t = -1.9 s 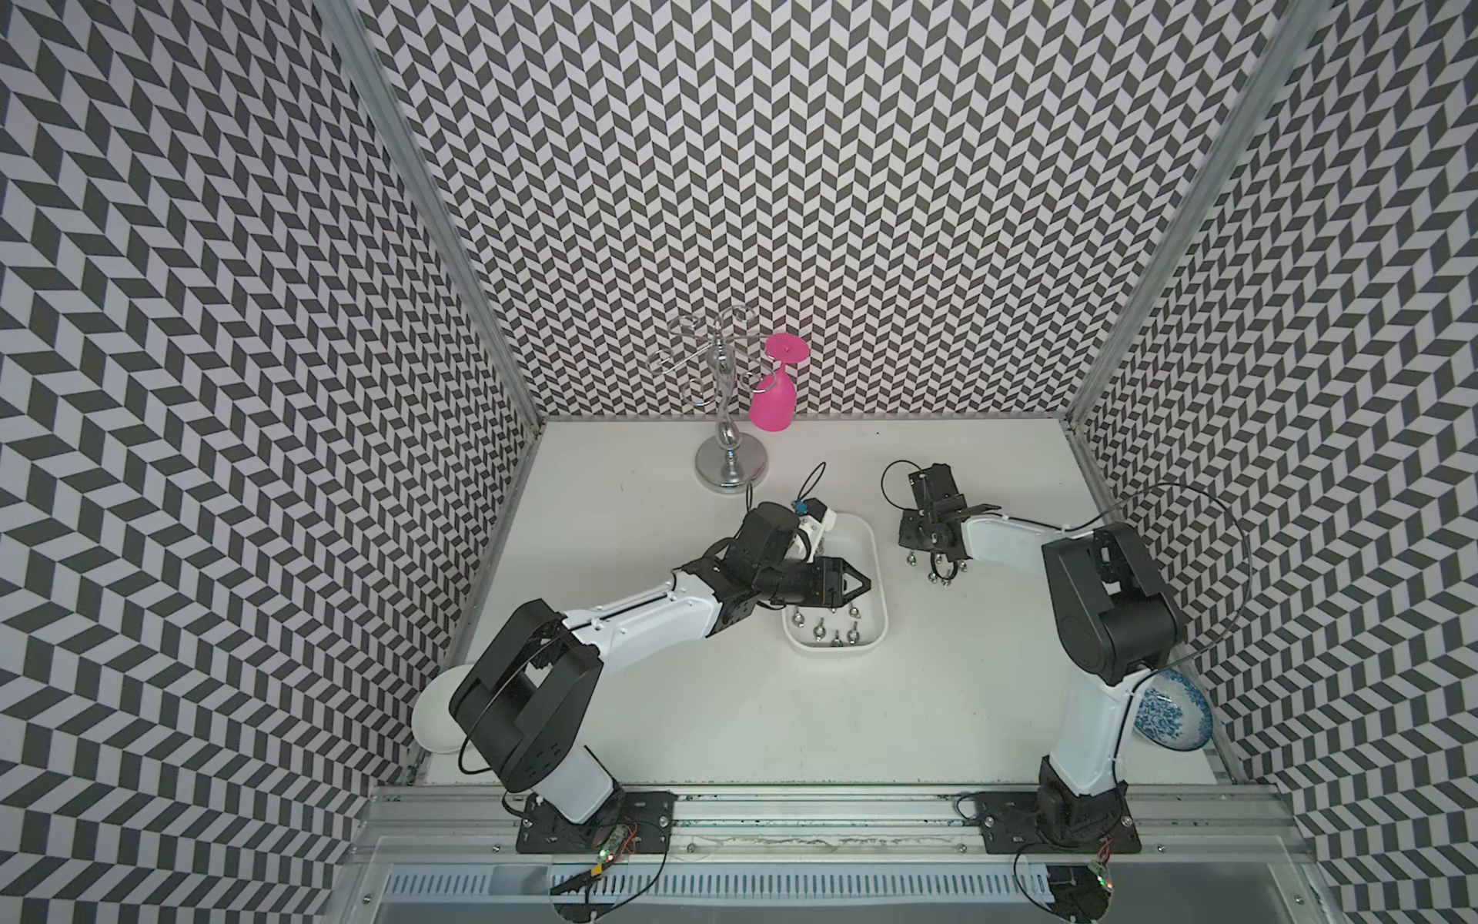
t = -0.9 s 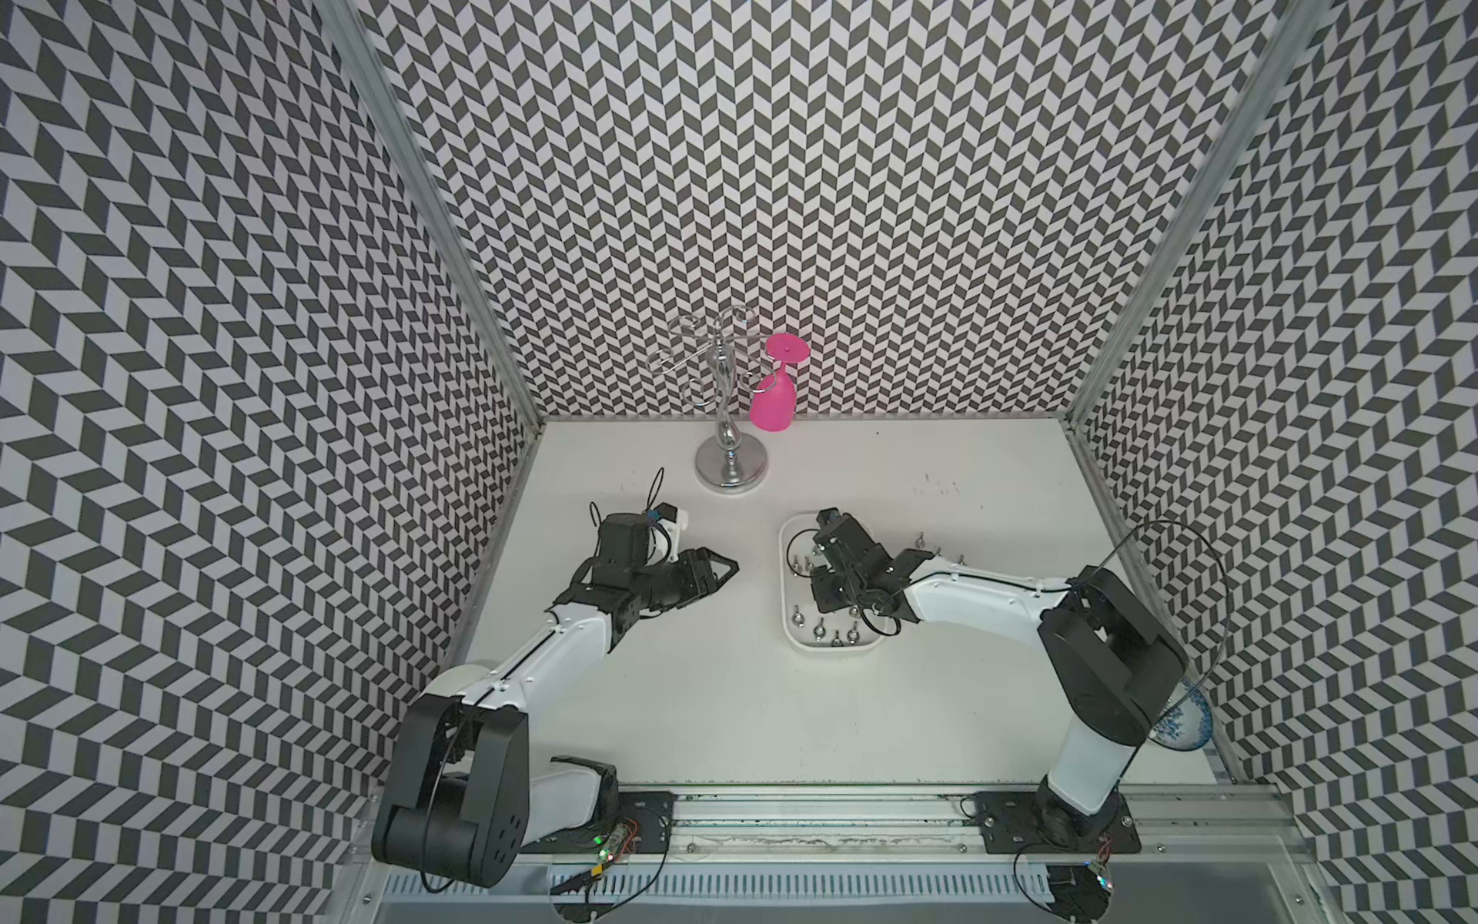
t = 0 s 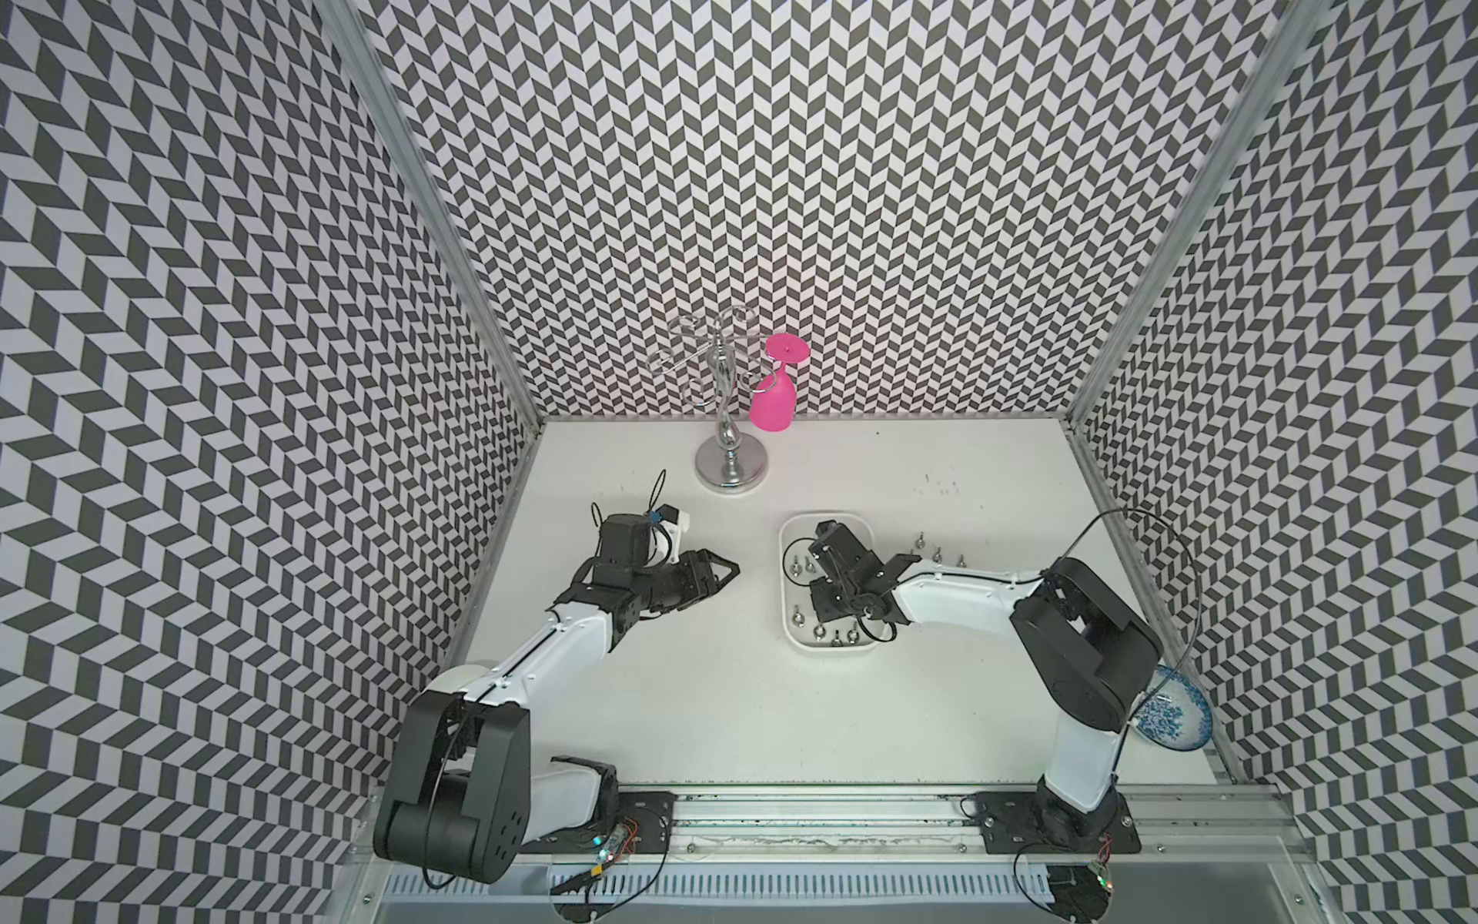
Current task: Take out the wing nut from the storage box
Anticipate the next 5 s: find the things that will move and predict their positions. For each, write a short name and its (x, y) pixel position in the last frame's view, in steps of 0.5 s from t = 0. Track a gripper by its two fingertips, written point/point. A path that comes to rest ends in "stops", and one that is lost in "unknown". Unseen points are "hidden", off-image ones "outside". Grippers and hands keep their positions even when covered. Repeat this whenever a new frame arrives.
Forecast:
robot's left gripper: (718, 580)/(738, 570) (718, 580)/(738, 570) (742, 572)/(762, 565) (841, 569)/(863, 568) (861, 581)/(883, 581) (861, 581)/(883, 581) (829, 559)/(851, 557) (711, 557)/(731, 547) stops
robot's right gripper: (822, 596)/(829, 594) (825, 594)/(827, 593) (844, 536)/(846, 536) (944, 501)/(946, 502) (951, 525)/(954, 526) (947, 526)/(955, 528) (907, 497)/(922, 499) (816, 567)/(830, 564) (803, 565)/(816, 561) stops

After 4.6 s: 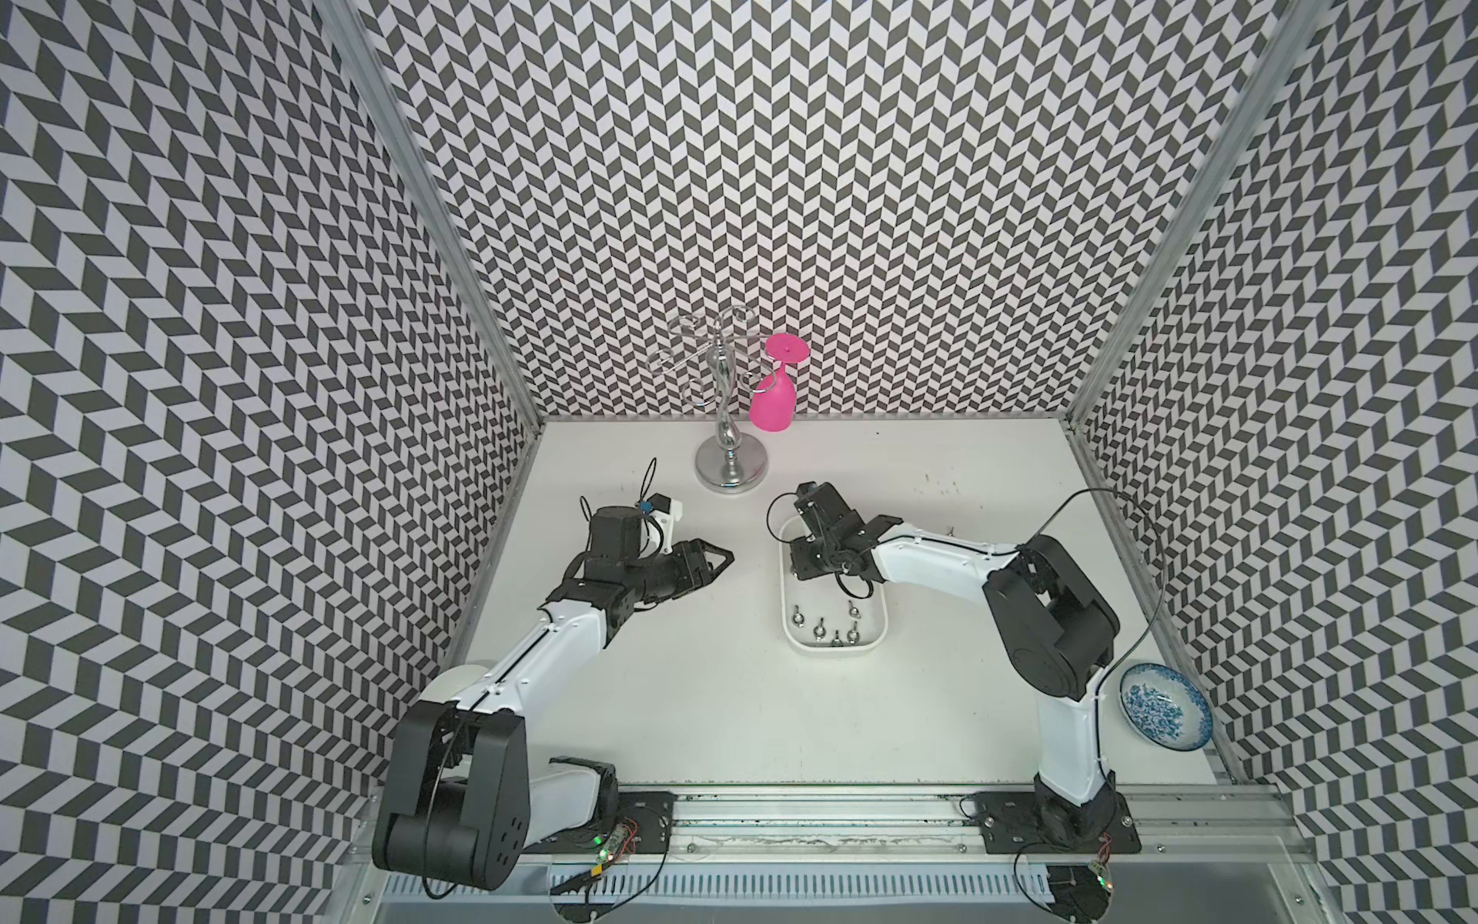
robot's left gripper: (712, 566)/(731, 557) (711, 565)/(730, 556) (710, 565)/(730, 556) (710, 565)/(729, 555) (710, 565)/(729, 556) (750, 565)/(770, 559) (893, 577)/(915, 580) (894, 581)/(916, 583) (889, 588)/(911, 590) (798, 544)/(819, 541) (703, 559)/(723, 548)
robot's right gripper: (799, 556)/(811, 553) (800, 556)/(811, 554) (801, 558)/(810, 555) (803, 559)/(808, 557) (807, 559)/(809, 559) (862, 519)/(864, 519) (977, 531)/(979, 532) (983, 544)/(984, 544) (970, 539)/(979, 543) (934, 508)/(949, 512) (798, 553)/(811, 551)

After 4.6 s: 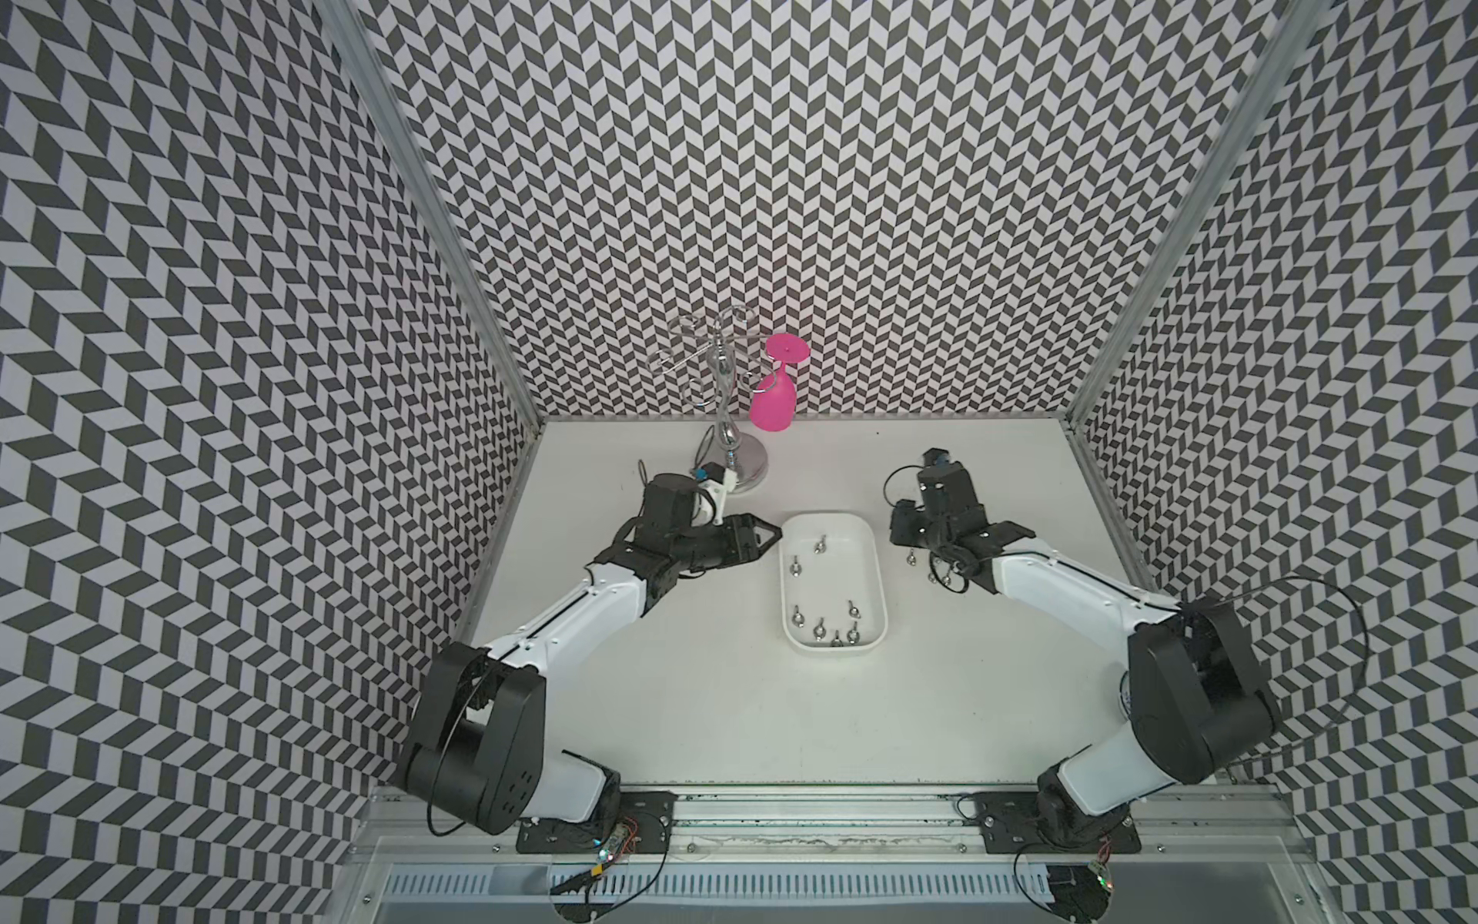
robot's left gripper: (761, 539)/(782, 534) (705, 559)/(723, 548) (709, 566)/(727, 555) (716, 567)/(733, 557) (717, 567)/(734, 556) (718, 567)/(735, 557) (758, 569)/(777, 563) (817, 582)/(838, 581) stops
robot's right gripper: (892, 514)/(907, 516) (793, 551)/(806, 550) (785, 556)/(798, 554) (786, 560)/(799, 557) (787, 555)/(794, 554) (793, 559)/(796, 559) (826, 522)/(830, 521) (898, 525)/(901, 526) stops

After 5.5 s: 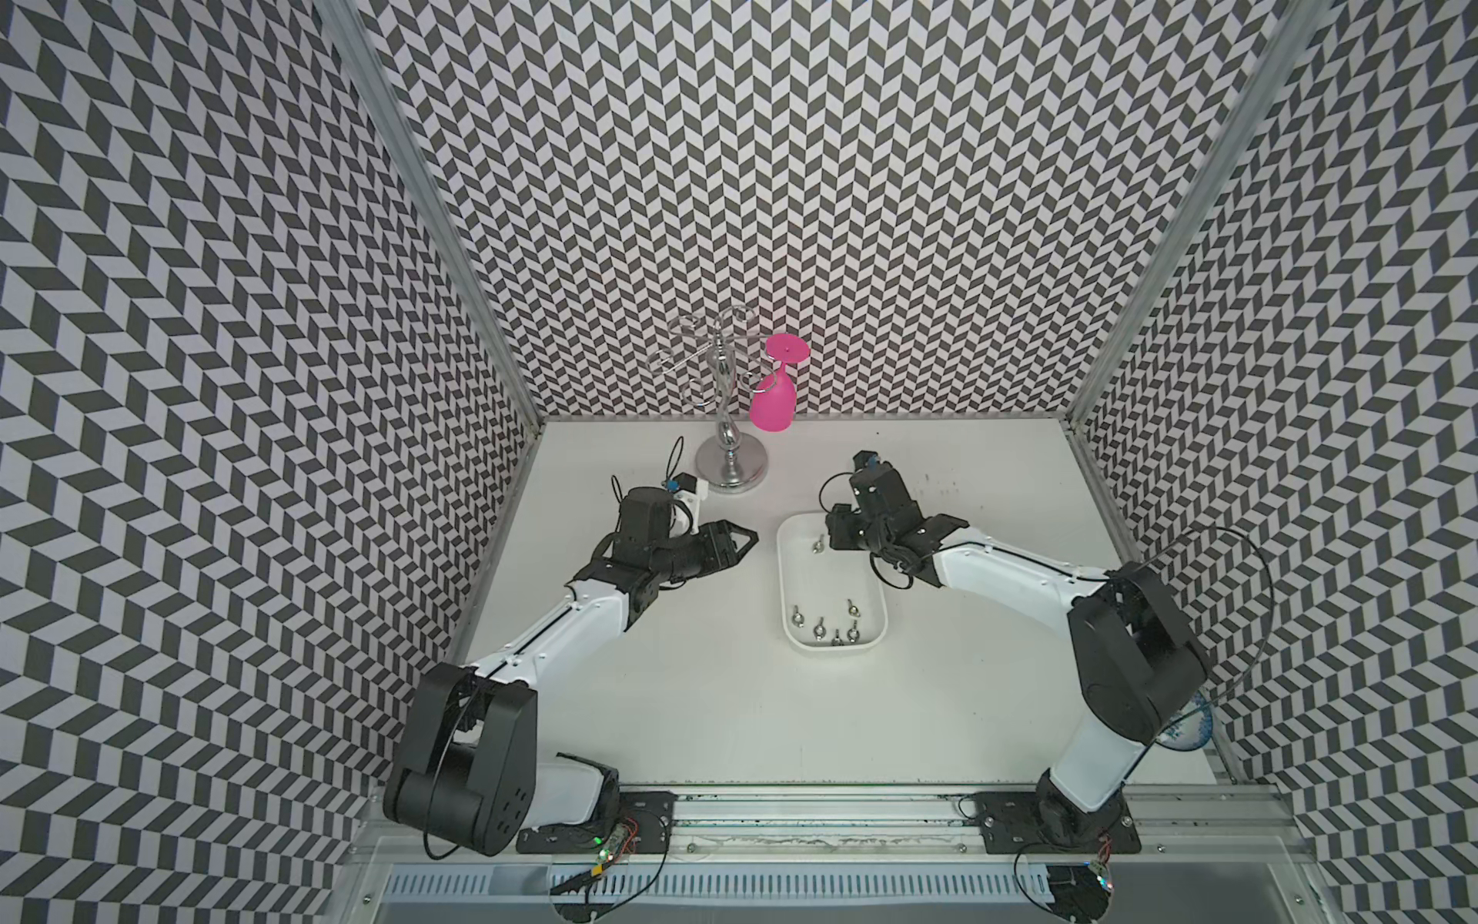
robot's left gripper: (737, 545)/(758, 538) (730, 557)/(750, 548) (731, 557)/(751, 549) (732, 560)/(752, 552) (731, 560)/(751, 552) (732, 563)/(751, 554) (744, 566)/(763, 558) (802, 557)/(823, 556) (827, 575)/(848, 575) stops
robot's right gripper: (829, 518)/(844, 519) (810, 536)/(827, 537) (811, 534)/(828, 535) (811, 533)/(827, 534) (818, 529)/(821, 529) (821, 538)/(824, 538) (824, 530)/(827, 529) (889, 495)/(892, 495) (919, 520)/(921, 520) (915, 508)/(921, 509) (909, 500)/(926, 502)

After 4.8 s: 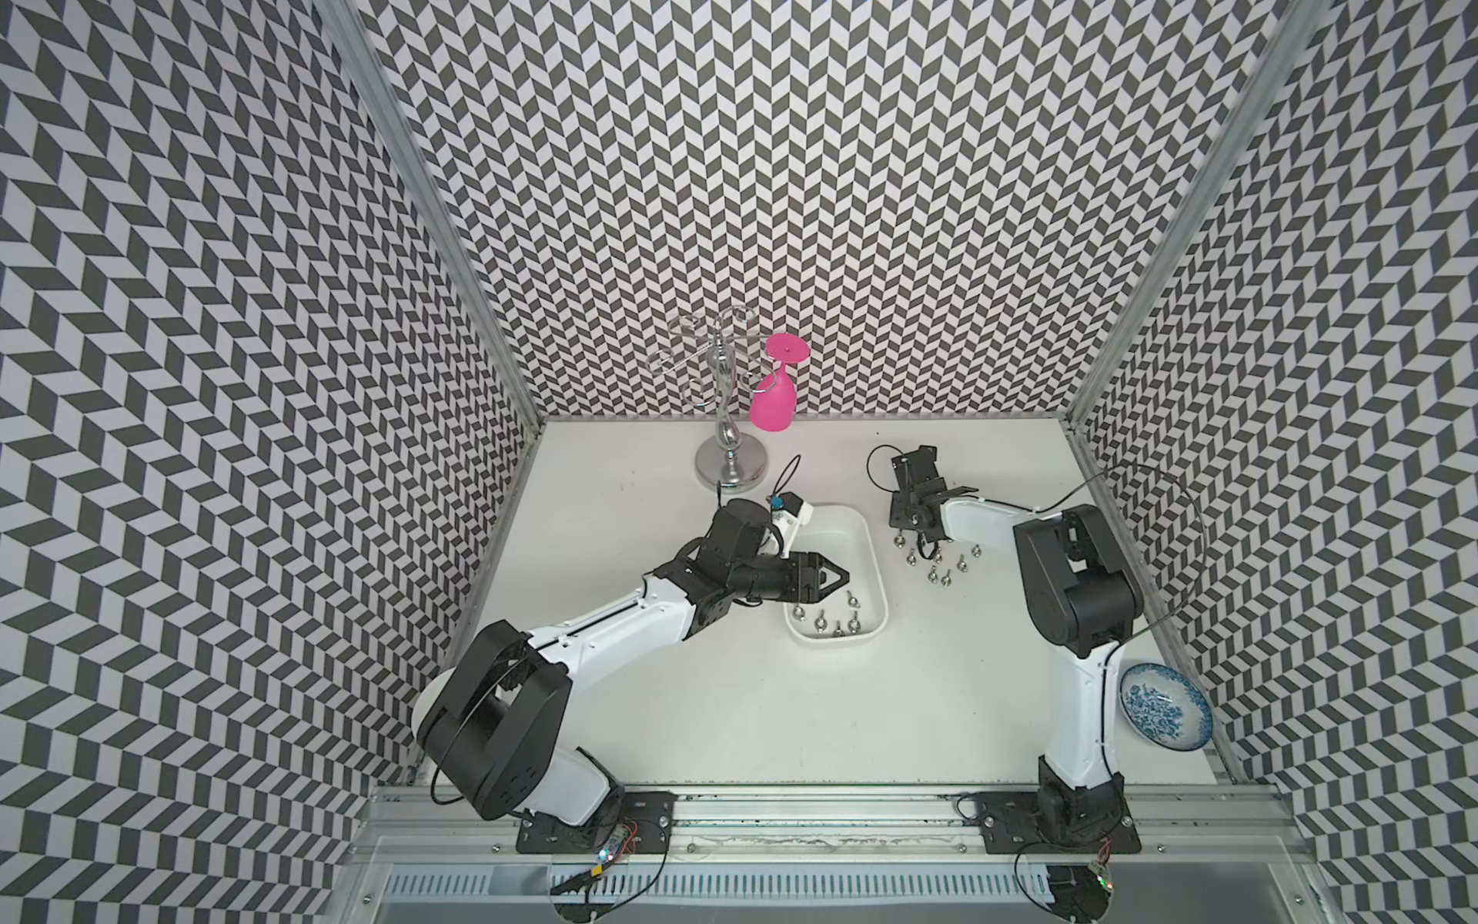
metal wing nut: (852, 601) (852, 601) (852, 601) hidden hidden hidden hidden hidden hidden hidden (963, 601)
robot's left gripper: (827, 577)/(848, 578) (783, 561)/(805, 559) (763, 573)/(784, 568) (763, 579)/(784, 573) (763, 579)/(784, 573) (763, 579)/(784, 573) (772, 582)/(793, 578) (854, 607)/(877, 610) (877, 620)/(901, 627) (846, 590)/(869, 593) (757, 530)/(780, 525)
robot's right gripper: (909, 509)/(924, 511) (861, 499)/(879, 497) (837, 573)/(854, 568) (839, 593)/(856, 587) (841, 598)/(854, 594) (848, 593)/(850, 593) (845, 556)/(847, 556) (957, 558)/(960, 559) (966, 595)/(969, 595) (957, 594)/(969, 596) (927, 530)/(928, 530)

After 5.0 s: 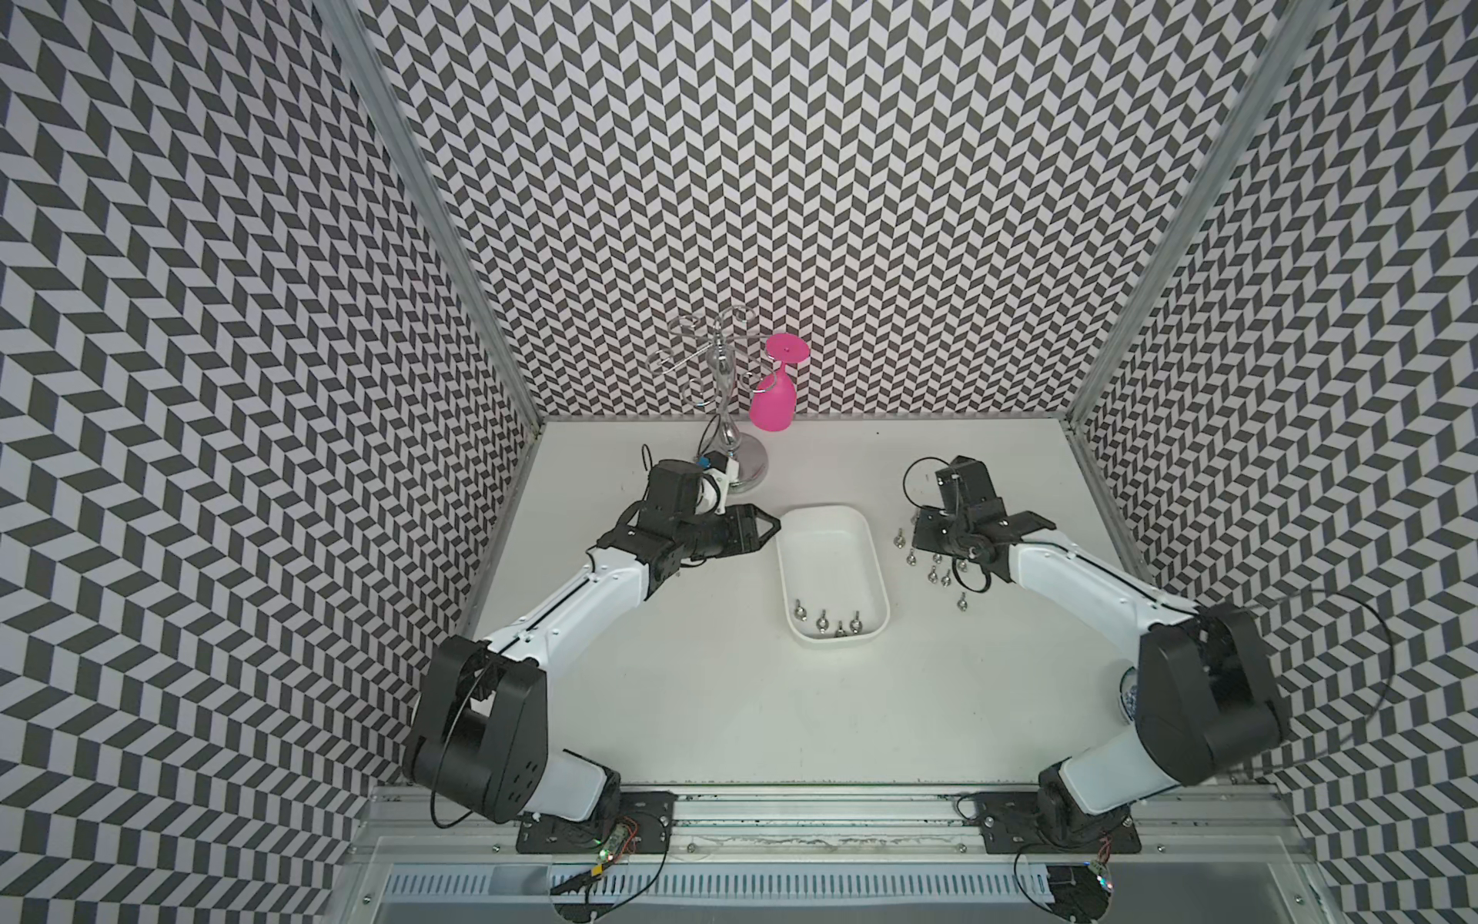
white storage box: (831, 573) (829, 573) (796, 596) (757, 624) stops
metal wing nut: (854, 624) (854, 624) (835, 626) (813, 628) hidden hidden hidden hidden hidden hidden hidden
robot's left gripper: (757, 530)/(780, 525) (699, 537)/(721, 529) (691, 546)/(714, 537) (689, 562)/(712, 553) (701, 568)/(721, 560) (715, 566)/(735, 562) stops
robot's right gripper: (927, 530)/(928, 530) (867, 523)/(868, 523) (795, 538)/(795, 538) (788, 551)/(798, 547) (794, 620)/(806, 609) (798, 626)/(810, 615) (795, 625)/(807, 615) (802, 623)/(812, 614) (806, 628)/(817, 619) (812, 627)/(815, 625) (800, 587)/(802, 585)

